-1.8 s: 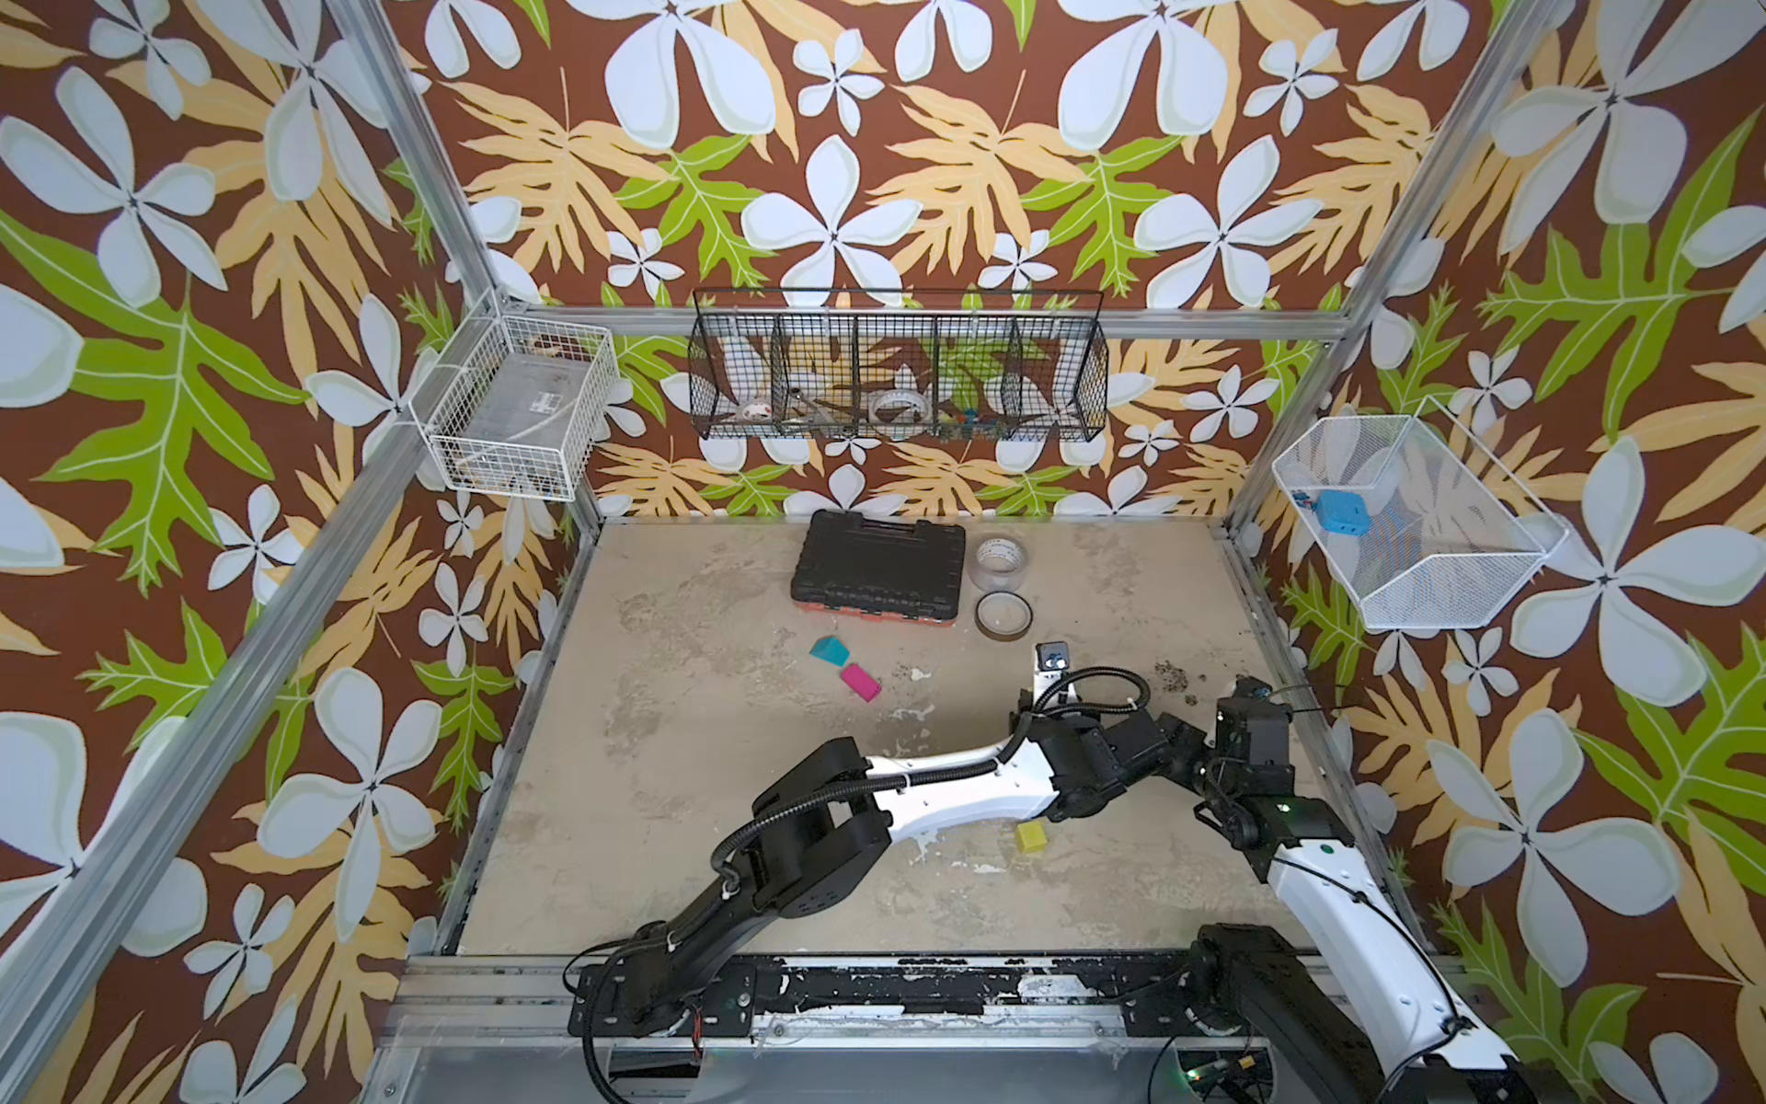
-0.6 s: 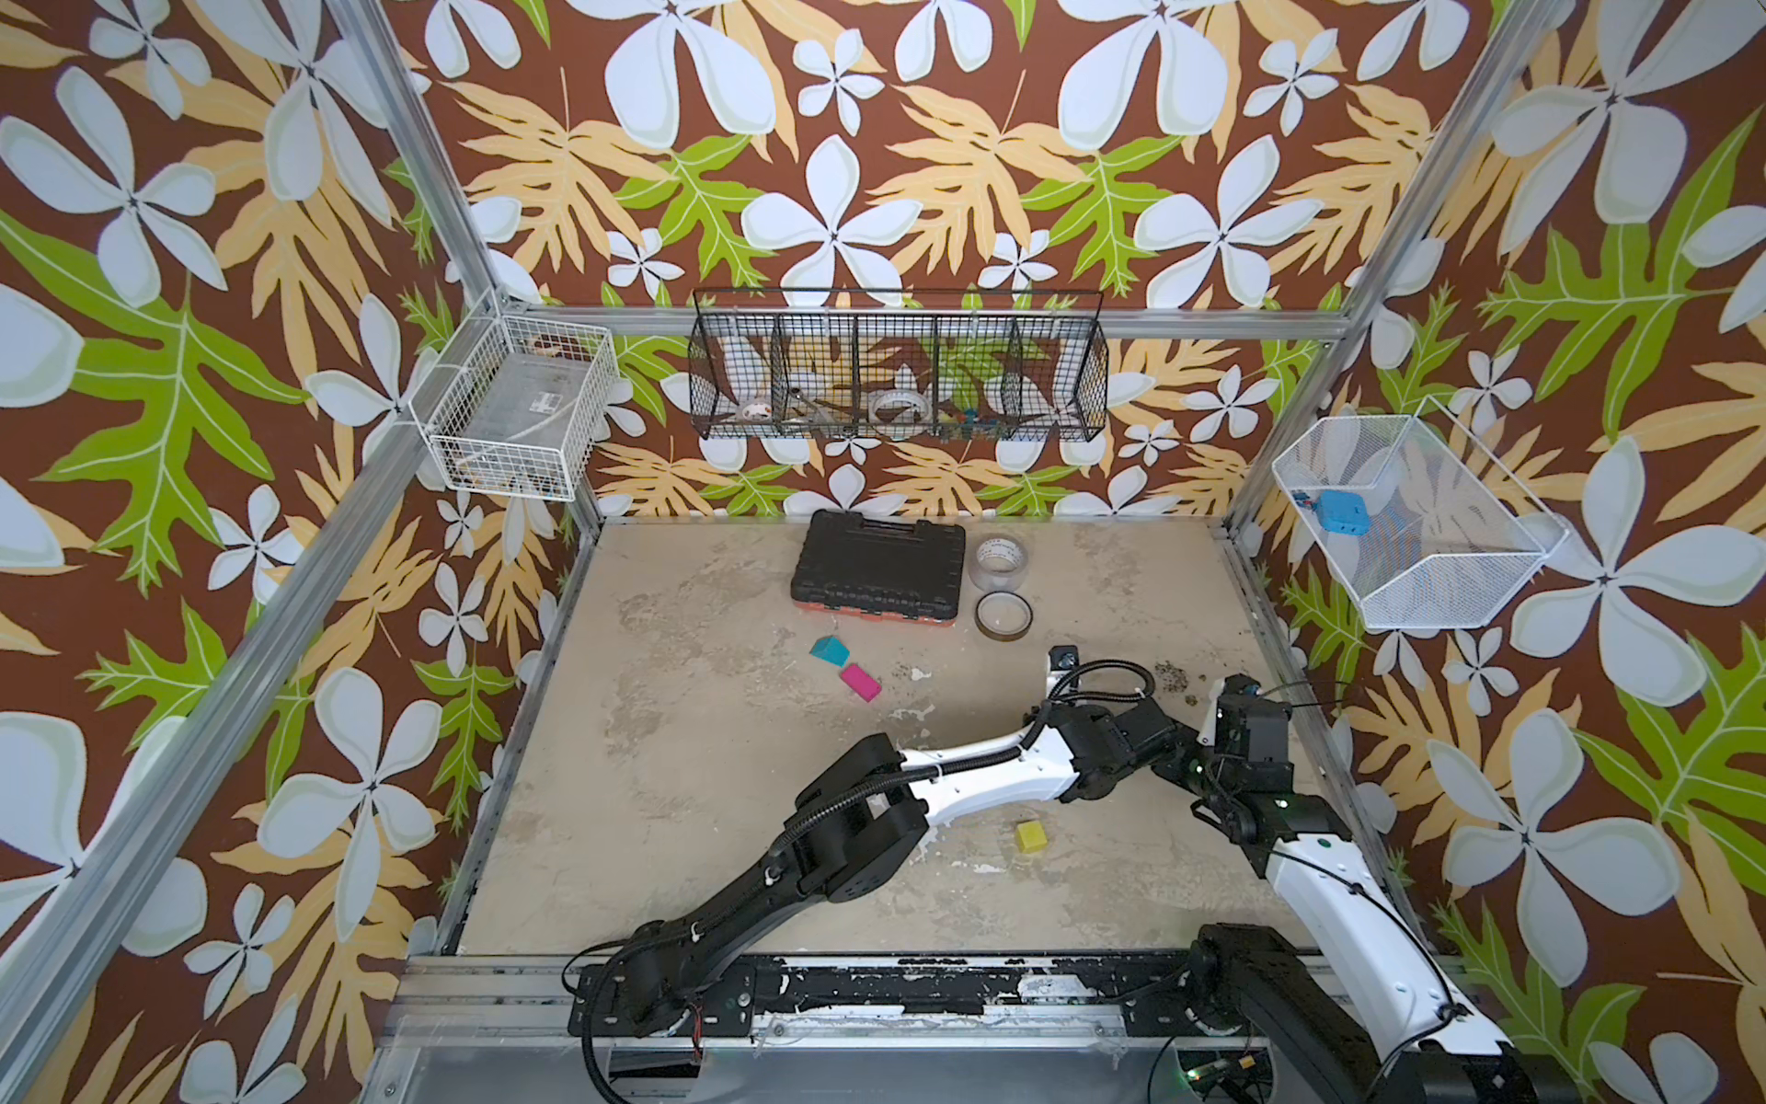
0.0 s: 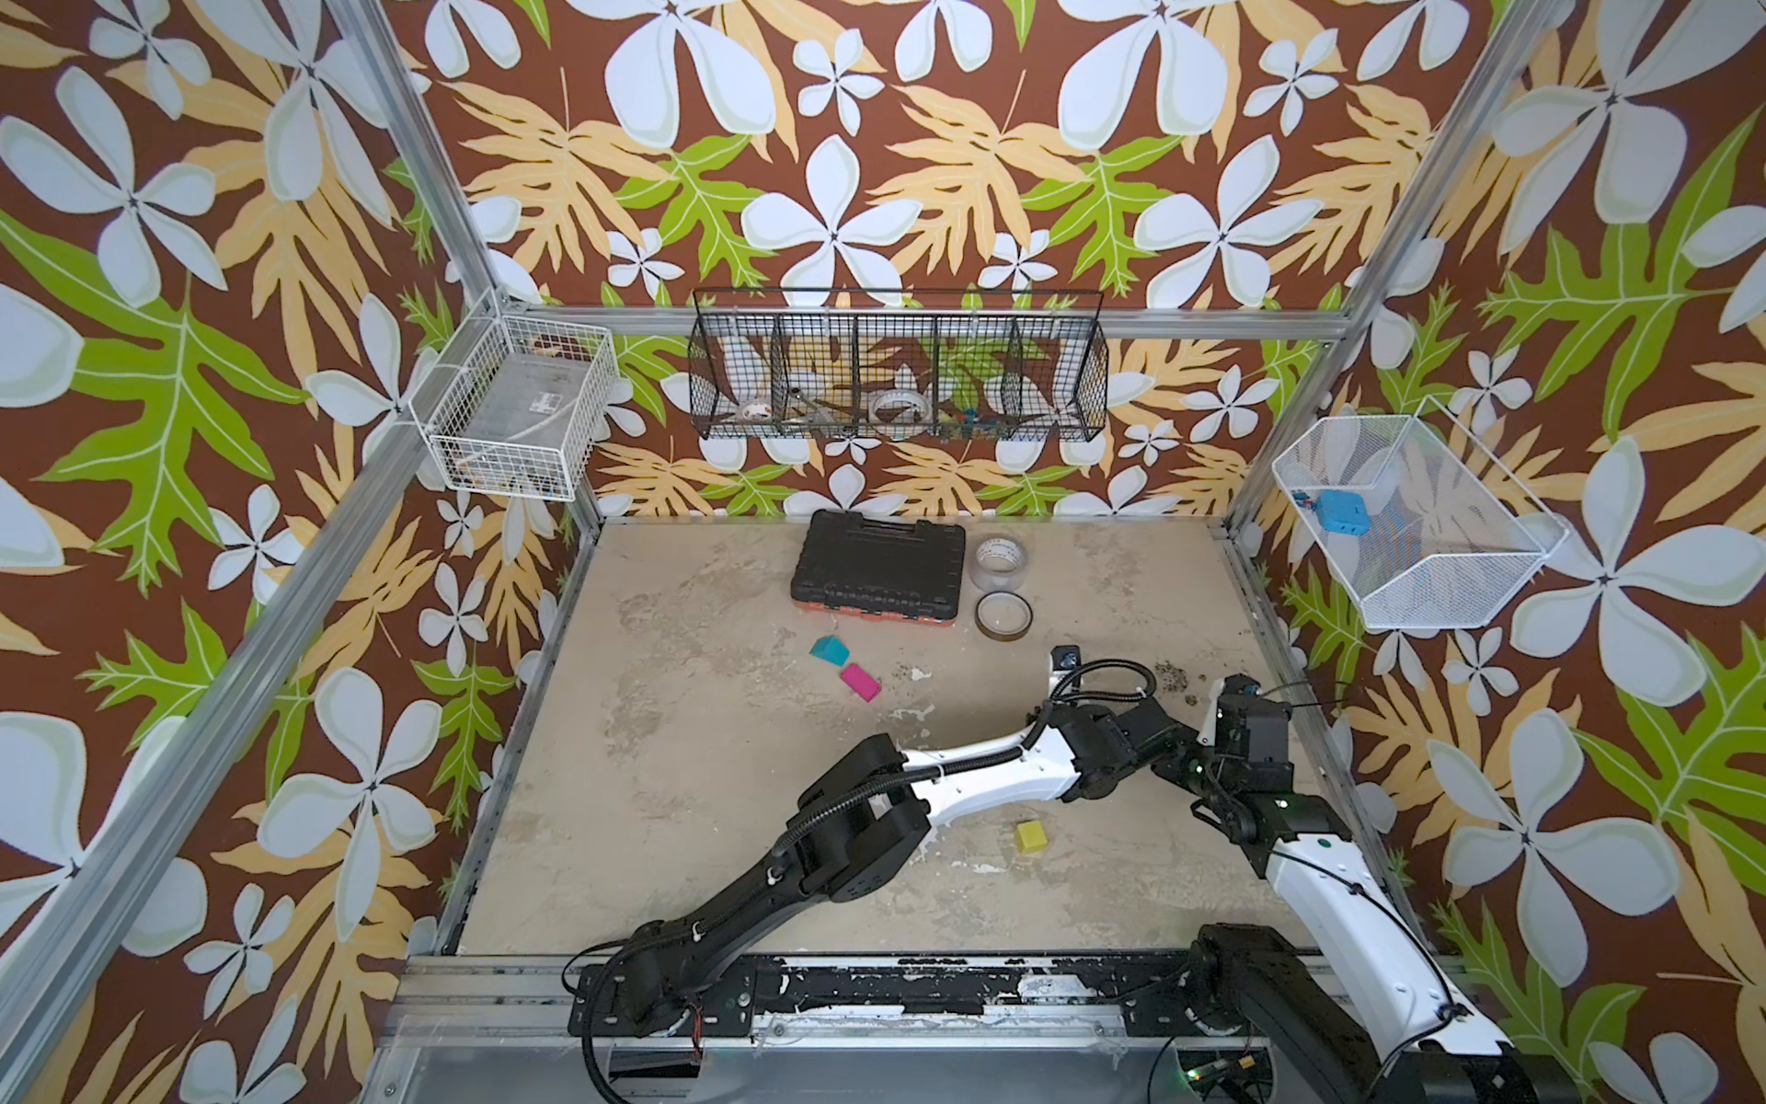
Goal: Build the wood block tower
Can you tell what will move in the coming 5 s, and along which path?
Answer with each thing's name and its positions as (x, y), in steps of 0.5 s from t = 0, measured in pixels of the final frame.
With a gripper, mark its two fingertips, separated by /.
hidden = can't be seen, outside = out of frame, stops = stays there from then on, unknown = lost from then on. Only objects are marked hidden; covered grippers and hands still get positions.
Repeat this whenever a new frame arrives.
robot's left gripper: (1043, 715)/(1065, 714) (1043, 715)/(1065, 715) (1042, 715)/(1064, 714) (1037, 714)/(1070, 713) (982, 667)/(1046, 661) (671, 728)/(739, 687) (660, 743)/(721, 704) (668, 744)/(731, 708) stops
robot's right gripper: (1138, 727)/(1198, 758) (1137, 728)/(1197, 758) (1136, 728)/(1195, 758) (1136, 728)/(1195, 758) (1133, 721)/(1191, 748) (1027, 768)/(1078, 764) (982, 850)/(1034, 824) (975, 844)/(1026, 822) (1006, 843)/(1062, 828) (1018, 878)/(1061, 864) (1019, 882)/(1052, 870)

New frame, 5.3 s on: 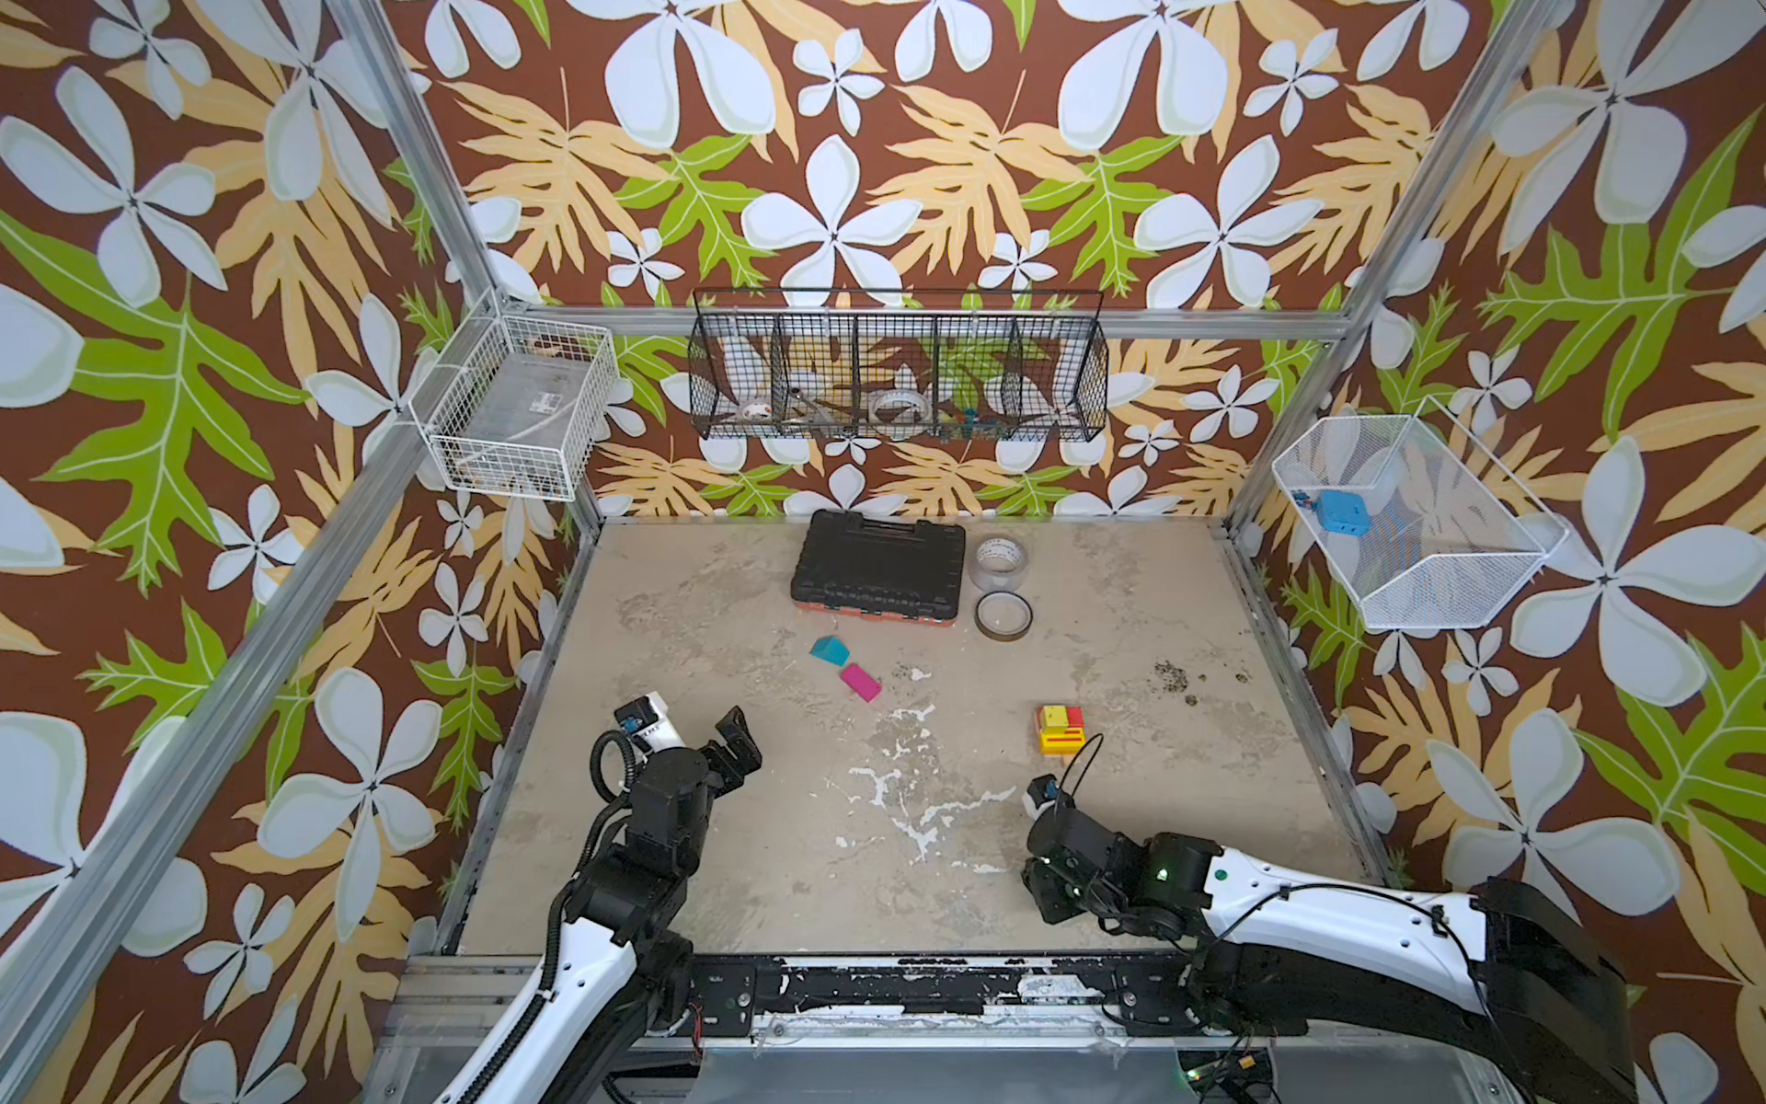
robot's left gripper: (674, 744)/(738, 712) (675, 742)/(738, 711) (773, 744)/(827, 746) (819, 731)/(862, 752) stops
robot's right gripper: (1024, 879)/(1049, 871) (1050, 813)/(1064, 812) (1085, 702)/(1101, 705) (1099, 699)/(1114, 702) (1083, 710)/(1098, 711) (1082, 716)/(1097, 718) (1078, 716)/(1093, 718) (1072, 713)/(1094, 715) (1071, 712)/(1094, 715) (1073, 705)/(1098, 709) (1116, 698)/(1140, 704)

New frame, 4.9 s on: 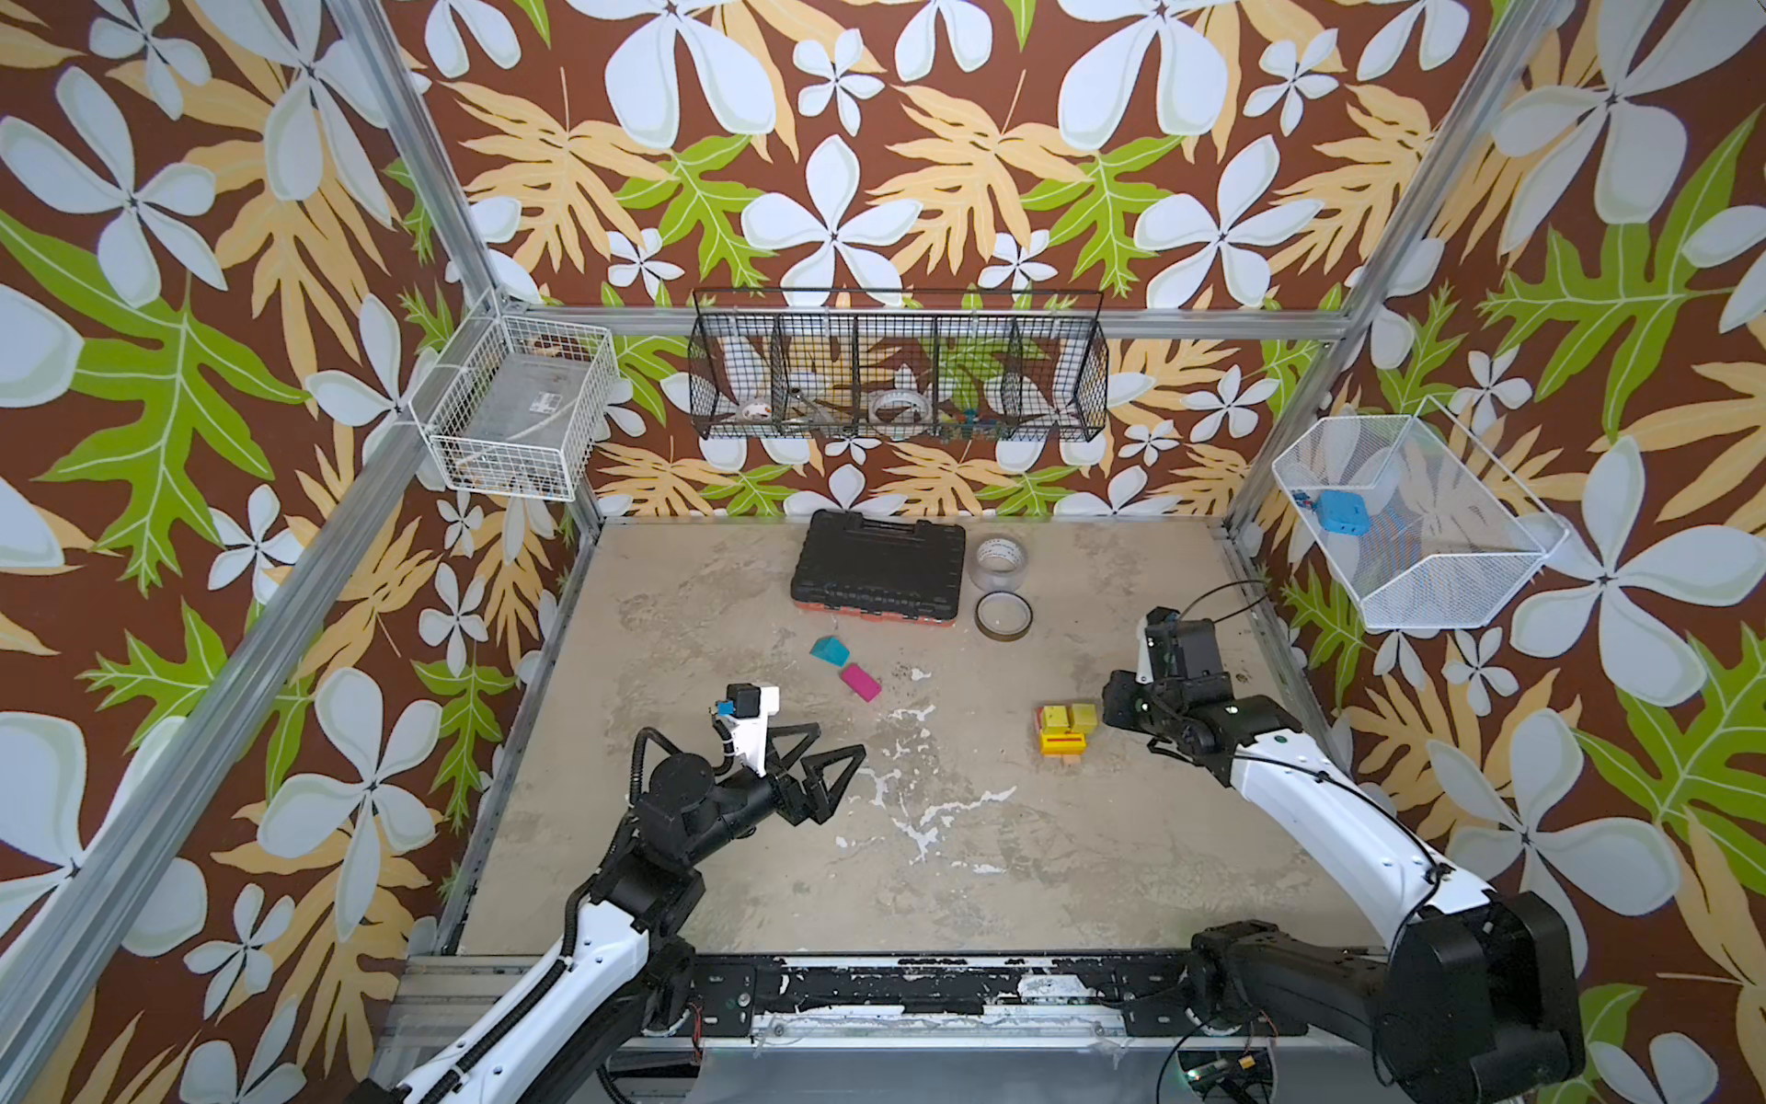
robot's left gripper: (818, 727)/(861, 748) (861, 731)/(915, 740) (876, 735)/(931, 743) (879, 734)/(933, 743) (879, 734)/(934, 743) (887, 736)/(940, 745) (883, 734)/(937, 744) (884, 735)/(937, 744) (886, 736)/(939, 745) (887, 734)/(940, 744) (831, 698)/(891, 695)
robot's right gripper: (1104, 692)/(1128, 697) (1106, 712)/(1125, 717) (1093, 713)/(1111, 718) (1089, 714)/(1107, 719) (1087, 709)/(1107, 714) (1042, 696)/(1103, 699) (1033, 709)/(1098, 708) (1036, 715)/(1094, 713) (1041, 719)/(1094, 717) (1040, 719)/(1095, 717) (1003, 694)/(1063, 690)

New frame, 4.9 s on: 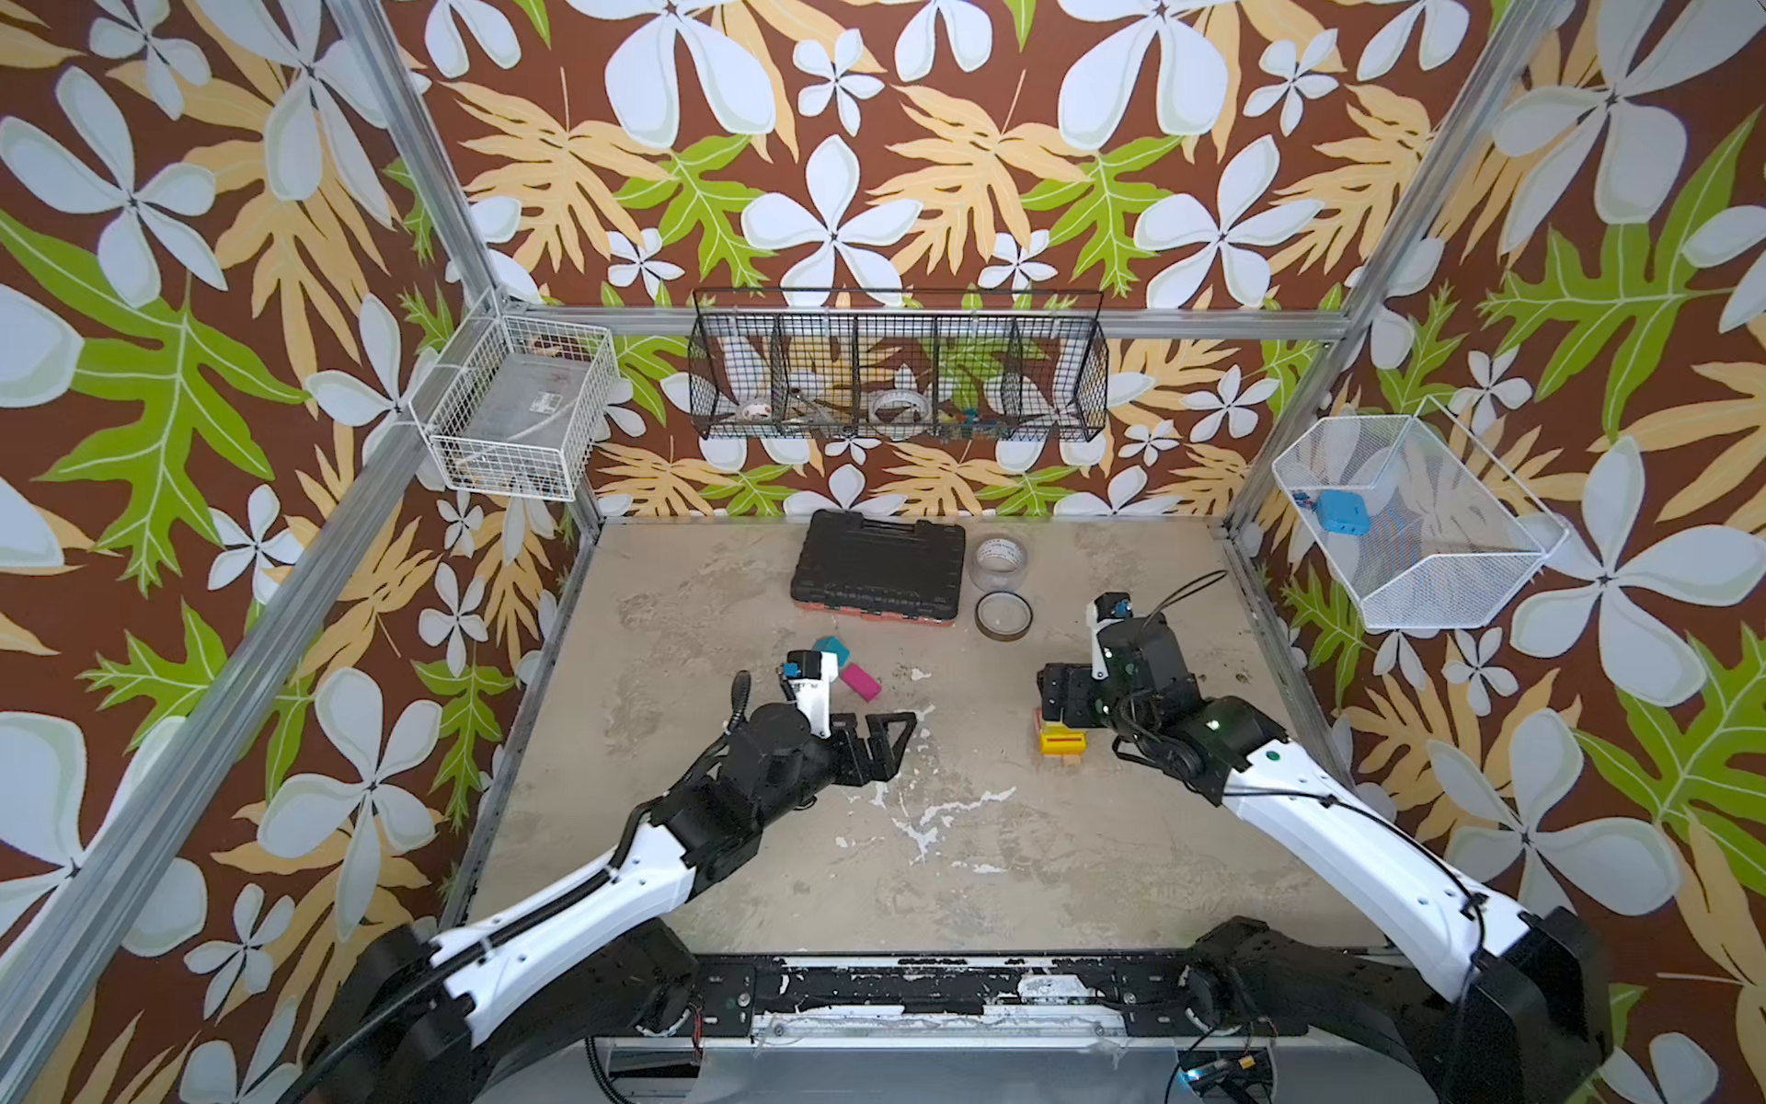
pink rectangular block: (861, 679) (861, 679) (861, 679) hidden hidden hidden (982, 640) (1018, 691) (1038, 723) (1057, 745) (1070, 746)
robot's left gripper: (856, 717)/(913, 717) (760, 687)/(837, 688) (710, 710)/(788, 701) (695, 706)/(768, 687) (700, 705)/(772, 688) (703, 702)/(773, 687) (706, 705)/(775, 692) stops
robot's right gripper: (1038, 678)/(1100, 678) (891, 731)/(948, 714) (834, 700)/(885, 683) (827, 686)/(871, 665) (842, 694)/(865, 682) (861, 700)/(872, 694) (950, 651)/(964, 646) (1021, 690)/(1034, 676) (1016, 781)/(1016, 762) (1047, 763)/(1042, 747) (1088, 754)/(1083, 738)

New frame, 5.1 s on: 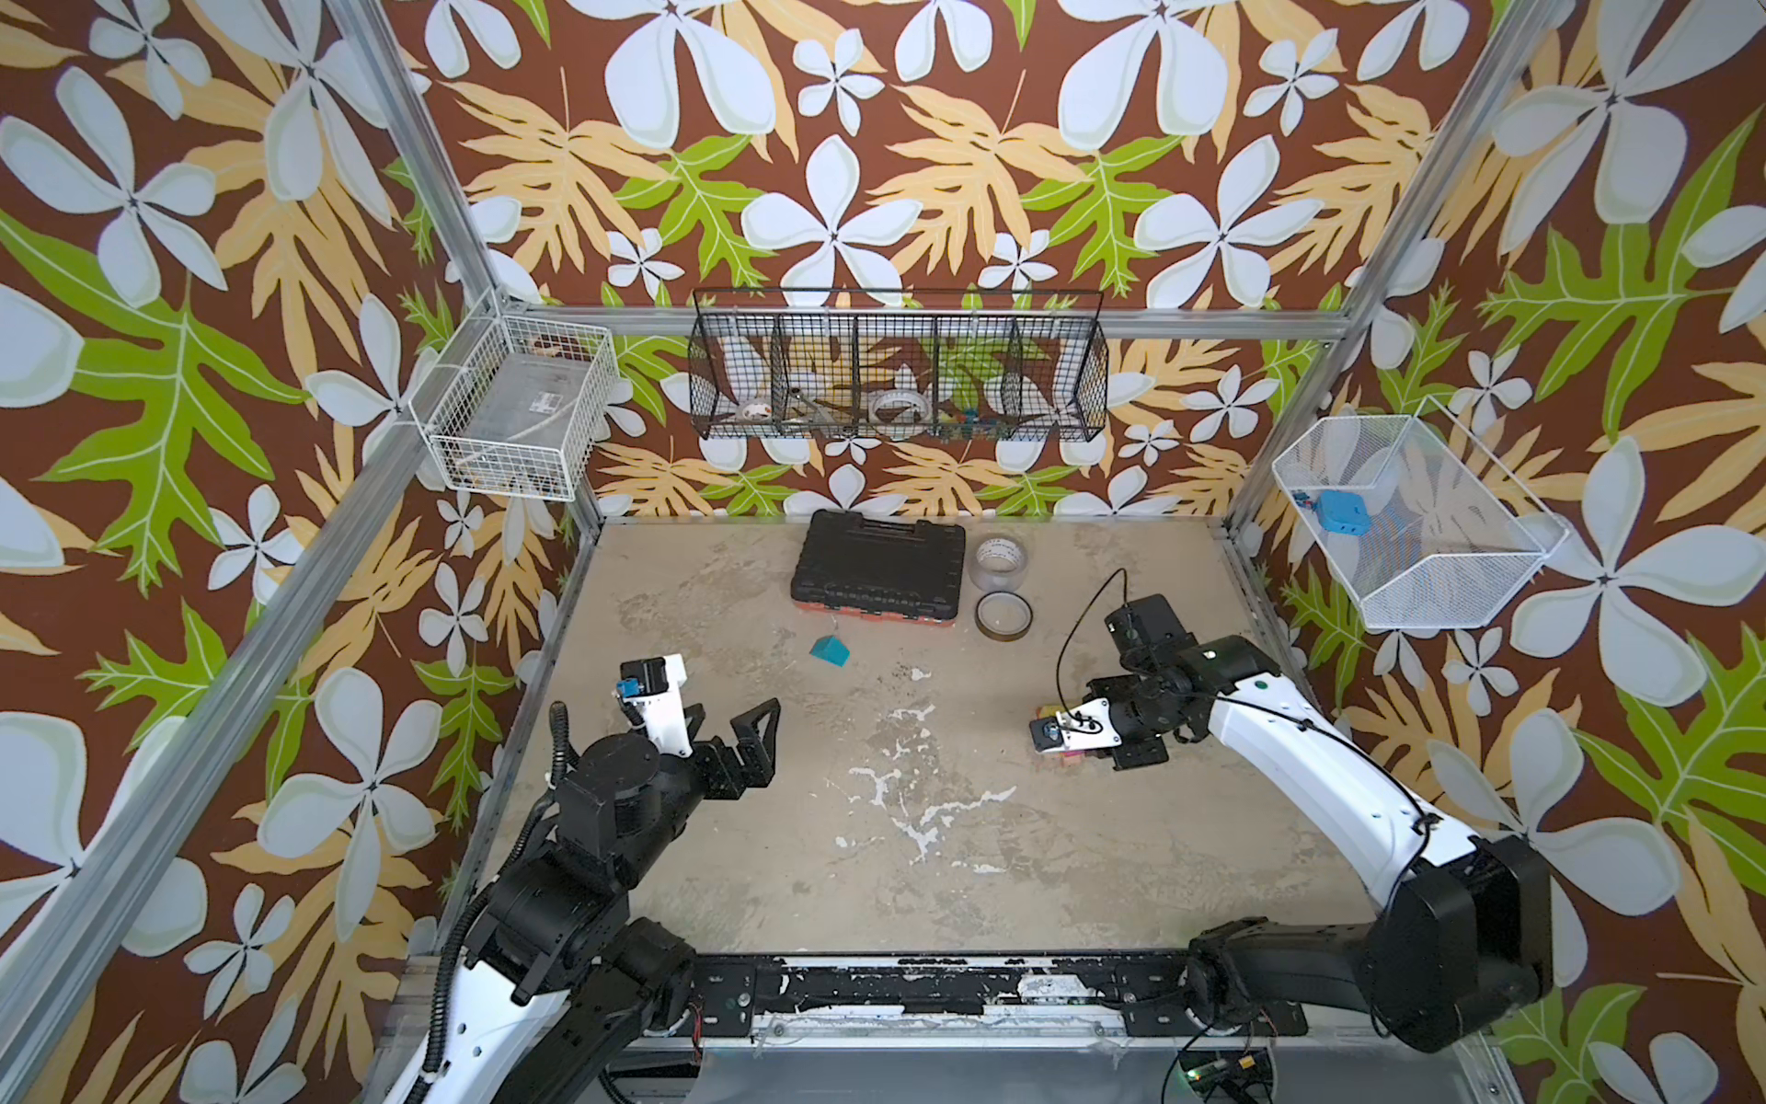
robot's right gripper: (1087, 751)/(1082, 735) (1065, 733)/(1061, 717) (1060, 715)/(1057, 700) (1073, 726)/(1070, 711) (1072, 724)/(1068, 710) (1069, 722)/(1066, 708) (1069, 723)/(1065, 708) (1071, 730)/(1065, 702) (1069, 727)/(1064, 701) (1069, 726)/(1063, 695) (1046, 670)/(1045, 631)

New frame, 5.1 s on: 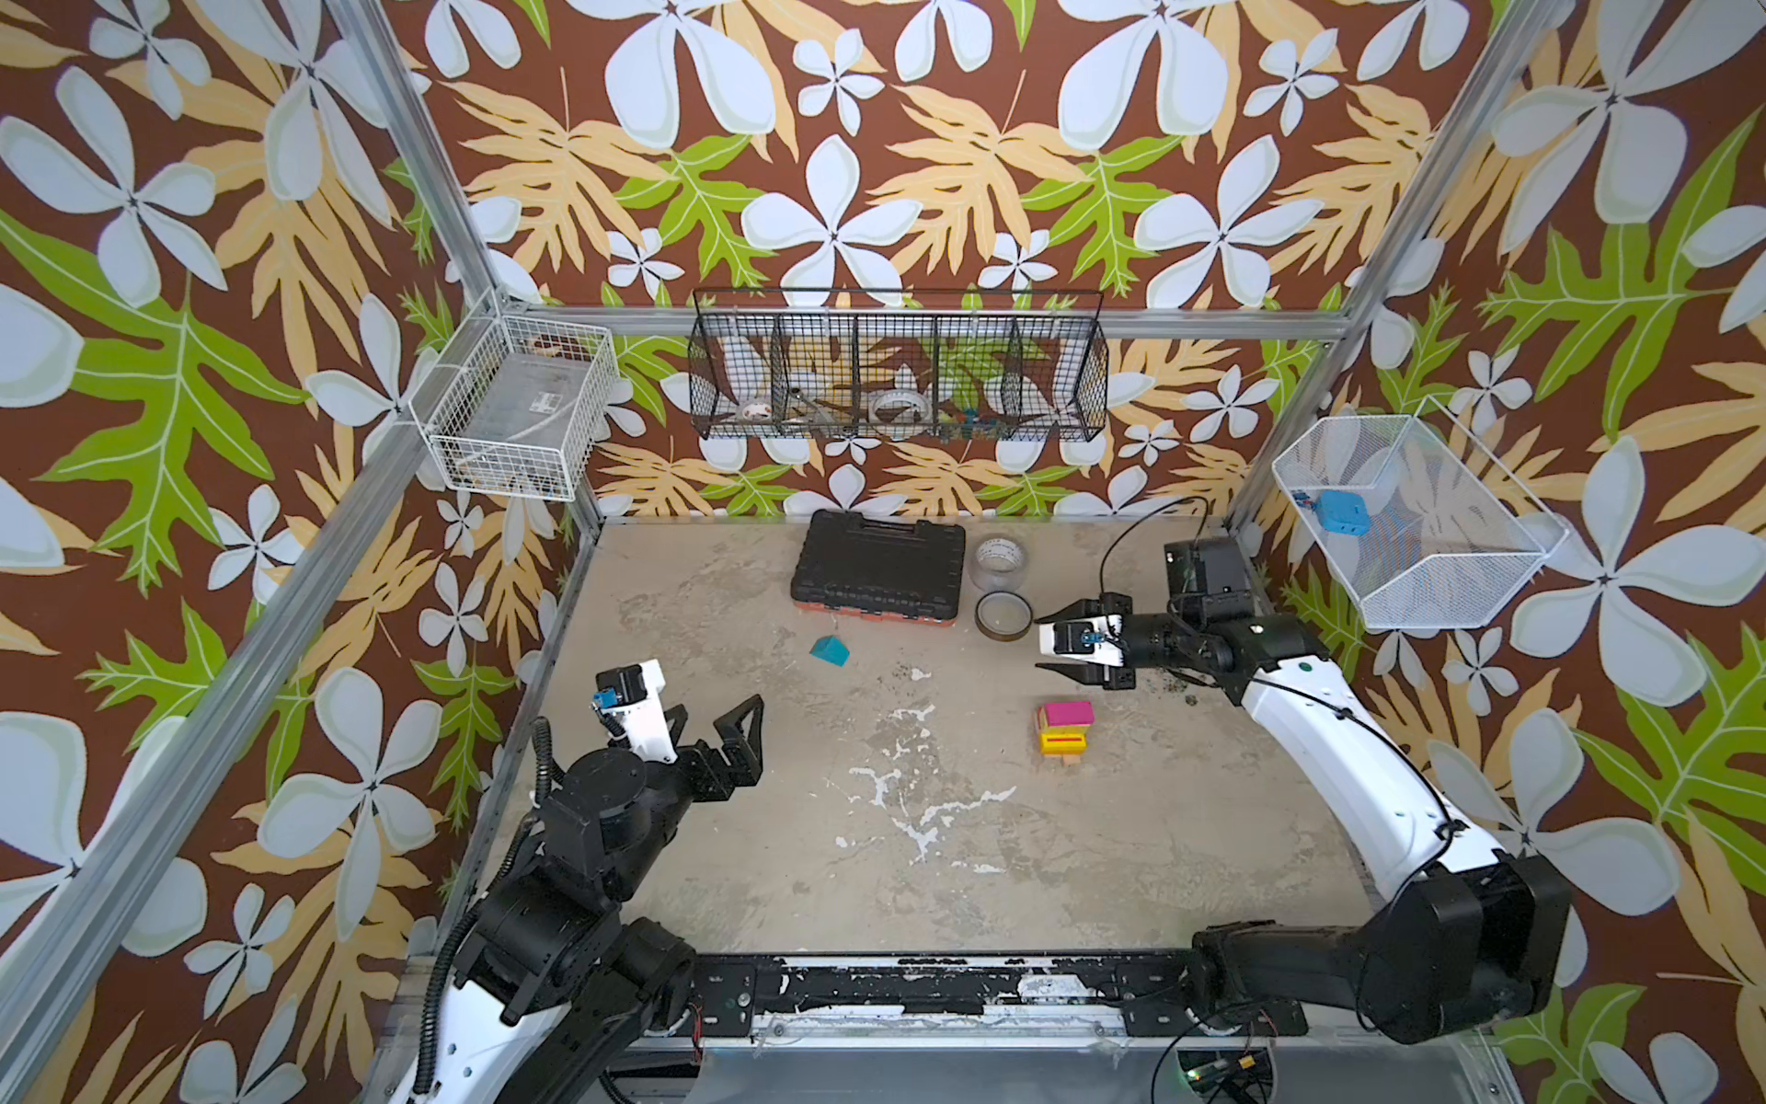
teal block: (831, 651) (831, 651) (831, 651) (831, 651) (831, 651) (830, 651) (825, 651) (822, 650) (821, 643) (831, 629) (911, 623)
robot's right gripper: (1036, 664)/(1035, 624) (926, 675)/(918, 635) (879, 651)/(897, 589) (920, 666)/(943, 602) (860, 664)/(878, 611) (831, 677)/(849, 635) (812, 675)/(830, 642) (810, 673)/(827, 643) (811, 663)/(816, 653) (827, 639)/(830, 625) (907, 641)/(907, 623)

